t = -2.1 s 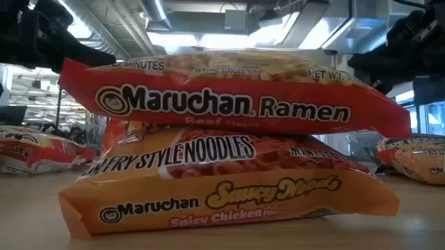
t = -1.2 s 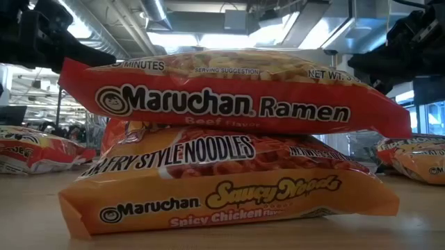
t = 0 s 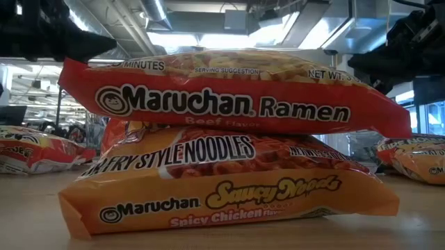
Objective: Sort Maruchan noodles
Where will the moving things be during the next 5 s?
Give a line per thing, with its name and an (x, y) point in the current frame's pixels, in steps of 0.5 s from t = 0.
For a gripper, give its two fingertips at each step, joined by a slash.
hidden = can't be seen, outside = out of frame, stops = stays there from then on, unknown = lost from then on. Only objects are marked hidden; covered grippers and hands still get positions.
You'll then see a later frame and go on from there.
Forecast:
robot's left gripper: (115, 42)/(115, 42) (119, 26)/(119, 25) (149, 46)/(149, 45) (166, 79)/(166, 78) (164, 107)/(163, 102) (165, 102)/(164, 96) (166, 102)/(165, 96) (170, 92)/(169, 86) stops
robot's right gripper: (350, 63)/(350, 63) (341, 57)/(341, 57) (318, 68)/(318, 69) (278, 86)/(279, 92) (217, 111)/(220, 116) (210, 137)/(214, 139) (211, 141)/(211, 141) (223, 99)/(223, 99) (235, 66)/(235, 66) (234, 84)/(234, 83) (228, 112)/(228, 112)

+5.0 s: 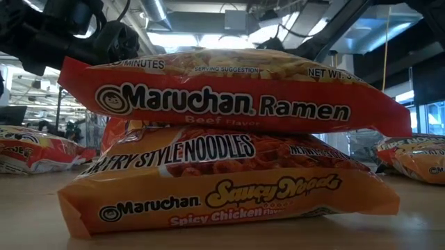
red Maruchan beef ramen packet: (235, 94) (235, 94) (235, 94) (235, 94) (235, 94) (235, 94) (235, 94) (256, 90) (281, 96) (301, 112) (316, 126)
orange Saucy Noods packet: (226, 181) (226, 181) (226, 181) (226, 181) (226, 181) (226, 181) (226, 181) (254, 178) (276, 174) (282, 169) (286, 165)
orange Saucy Noods packet: (202, 149) (202, 149) (202, 149) (202, 149) (202, 149) (202, 149) (202, 149) (212, 149) (225, 150) (234, 152) (242, 153)
robot's left gripper: (171, 94)/(171, 88) (171, 94)/(171, 88) (171, 93)/(171, 87) (171, 93)/(171, 87) (171, 90)/(171, 84) (179, 52)/(176, 42) outside (197, 54)/(176, 24) (202, 124)/(187, 111) (213, 121)/(204, 110) (228, 124)/(227, 114)
robot's right gripper: (228, 112)/(228, 112) (233, 124)/(233, 124) (233, 135)/(233, 133) (232, 118)/(233, 113) (247, 63)/(244, 64) (268, 57)/(260, 66) (260, 34)/(252, 63) (237, 44)/(236, 89) (242, 18)/(240, 79) (241, 35)/(247, 88) (272, 39)/(273, 92)

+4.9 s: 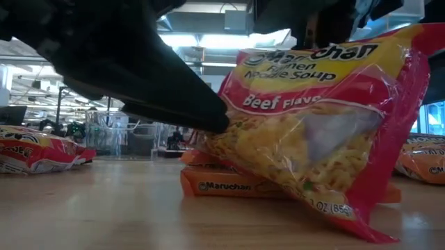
red Maruchan beef ramen packet: (316, 125) (313, 132) (309, 140) (292, 113) (255, 64) (234, 60) (236, 70) (236, 102) (238, 124) (237, 128) hidden
robot's left gripper: (227, 124)/(225, 115) (232, 121)/(231, 112) (232, 121)/(231, 112) (161, 41)/(145, 19) (126, 76)/(113, 63) (158, 66)/(152, 58) (154, 48)/(152, 43) stops
robot's right gripper: (259, 33)/(262, 87) (275, 70)/(282, 116) (271, 104)/(273, 117) (260, 65)/(260, 66) (233, 42)/(233, 42) (229, 51)/(229, 51) (233, 63)/(233, 63) (233, 103)/(233, 103) (235, 132)/(235, 132) (233, 132)/(232, 130) (240, 92)/(239, 94)

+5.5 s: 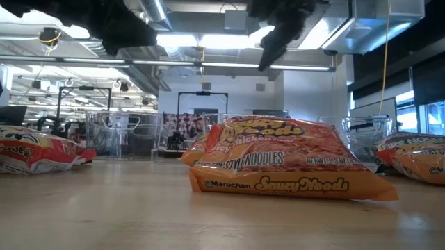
red Maruchan beef ramen packet: hidden hidden hidden hidden hidden hidden hidden hidden (406, 54) (340, 76) (275, 98)
robot's left gripper: (158, 40)/(157, 33) (166, 29)/(161, 15) (179, 32)/(169, 12) (178, 43)/(168, 24) (178, 44)/(168, 25) (183, 47)/(174, 29) (189, 52)/(182, 35) (193, 53)/(188, 38) (185, 29)/(179, 15) (167, 71)/(164, 64) (169, 75)/(166, 70)
robot's right gripper: (269, 58)/(263, 69) (306, 55)/(291, 76) outside/(424, 57) outside outside outside outside outside (369, 44)/(369, 44) (275, 48)/(275, 48) (241, 76)/(241, 76)

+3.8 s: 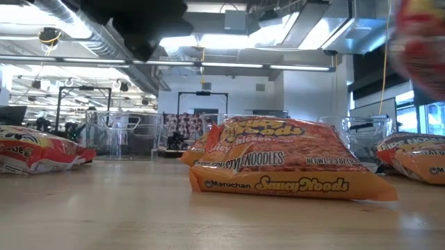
red Maruchan beef ramen packet: (432, 45) (367, 67) (301, 89) (235, 111) (234, 127) hidden hidden hidden hidden hidden hidden
red Maruchan beef ramen packet: (33, 150) (33, 150) (33, 150) (33, 150) (33, 150) (33, 150) (33, 150) (47, 151) (54, 152) (51, 152) (71, 154)
robot's left gripper: (192, 27)/(186, 11) (167, 65)/(163, 56) (169, 75)/(166, 69) (167, 80)/(164, 75) (167, 81)/(164, 76) (167, 80)/(164, 76) (121, 92)/(116, 87) outside (110, 109)/(104, 98) (9, 147)/outside (53, 155)/(40, 153)
robot's right gripper: (443, 29)/(443, 29) (301, 52)/(301, 52) (253, 60)/(253, 60) (233, 108)/(233, 108) (231, 126)/(231, 126) (231, 118)/(235, 116) (240, 83)/(239, 86) (247, 73)/(241, 83) (234, 30)/(231, 51) (181, 46)/(190, 77) (131, 97)/(154, 133)

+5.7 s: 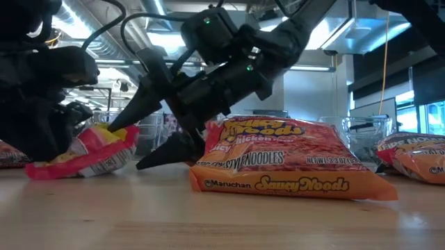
red Maruchan beef ramen packet: (87, 152) (88, 150) (95, 151) (112, 135) (132, 104) (190, 87) (225, 76) hidden hidden hidden hidden
robot's left gripper: (68, 175)/(56, 177) (71, 173)/(59, 175) (78, 170)/(67, 171) (86, 157)/(75, 158) (68, 96)/(55, 88) (88, 76)/(79, 68) (96, 74)/(88, 67) (99, 72)/(92, 64) (102, 72)/(96, 65) (137, 53)/(130, 40) (205, 100)/(203, 90)
robot's right gripper: (109, 130)/(136, 162) (101, 113)/(126, 152) (96, 124)/(122, 161) (108, 143)/(111, 147) (131, 90)/(133, 93) (201, 50)/(202, 51) (235, 97)/(235, 97) (240, 128)/(240, 128) (252, 109)/(250, 107) (285, 88)/(279, 97) (274, 86)/(270, 109)

